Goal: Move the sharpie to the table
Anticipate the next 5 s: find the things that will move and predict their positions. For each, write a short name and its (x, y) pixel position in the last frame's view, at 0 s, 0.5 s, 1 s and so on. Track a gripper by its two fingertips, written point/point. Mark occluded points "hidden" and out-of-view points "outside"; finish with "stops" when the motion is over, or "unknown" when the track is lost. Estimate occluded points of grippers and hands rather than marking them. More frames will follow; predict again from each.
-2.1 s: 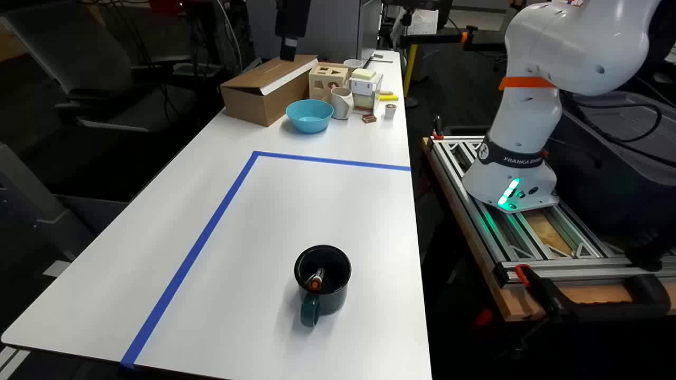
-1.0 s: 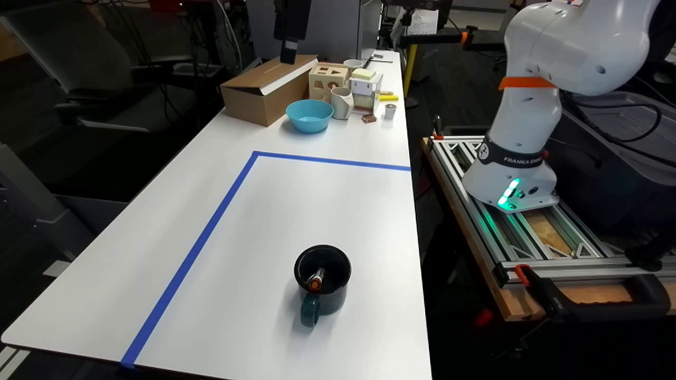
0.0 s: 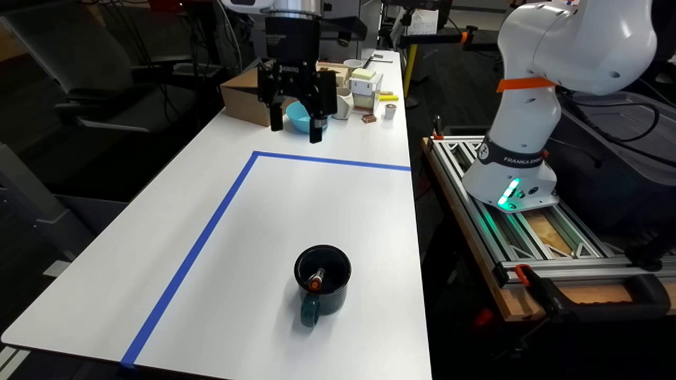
gripper: (278, 131)/(315, 142) (298, 175)/(344, 179) (309, 205)/(358, 208) (313, 225)/(363, 228) (313, 240)/(362, 244) (316, 252)/(362, 254) (313, 253)/(360, 256) (300, 255)/(348, 258) (296, 263)/(344, 267) (300, 272)/(328, 275) (296, 274)/(335, 278)

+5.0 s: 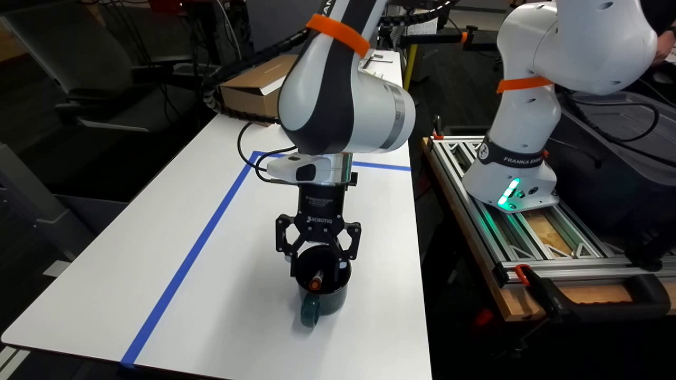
orange sharpie marker: (318, 279) (319, 279) (318, 280) (320, 280) (315, 271) (307, 258) (289, 237) (270, 215) (250, 202) (271, 215) (297, 231)
gripper: (296, 274)/(335, 278) (303, 281)/(325, 283) (307, 282)/(322, 284) (313, 286)/(324, 287) (309, 277)/(320, 278) (300, 261)/(312, 263) (282, 235)/(294, 238) (262, 210)/(272, 215) (241, 190)/(251, 196) (267, 212)/(276, 216) (292, 231)/(301, 235)

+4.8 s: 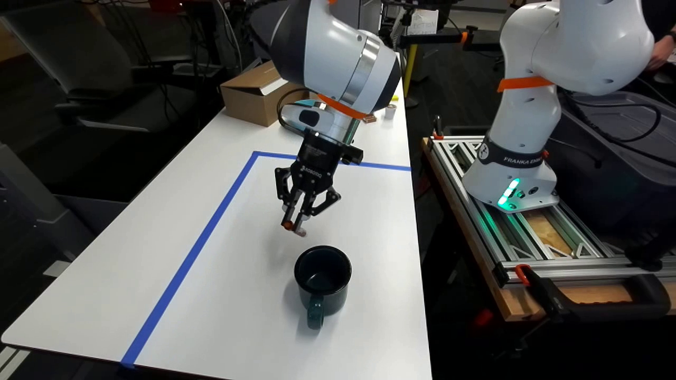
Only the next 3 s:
orange sharpie marker: (295, 229) (302, 234) (302, 235) (302, 237) (295, 234) (277, 226) (259, 218)
gripper: (287, 226)/(295, 230) (294, 234)/(302, 238) (294, 238)/(301, 242) (296, 244)/(303, 248) (289, 240)/(313, 252) (289, 231)/(324, 247) (297, 218)/(333, 231)

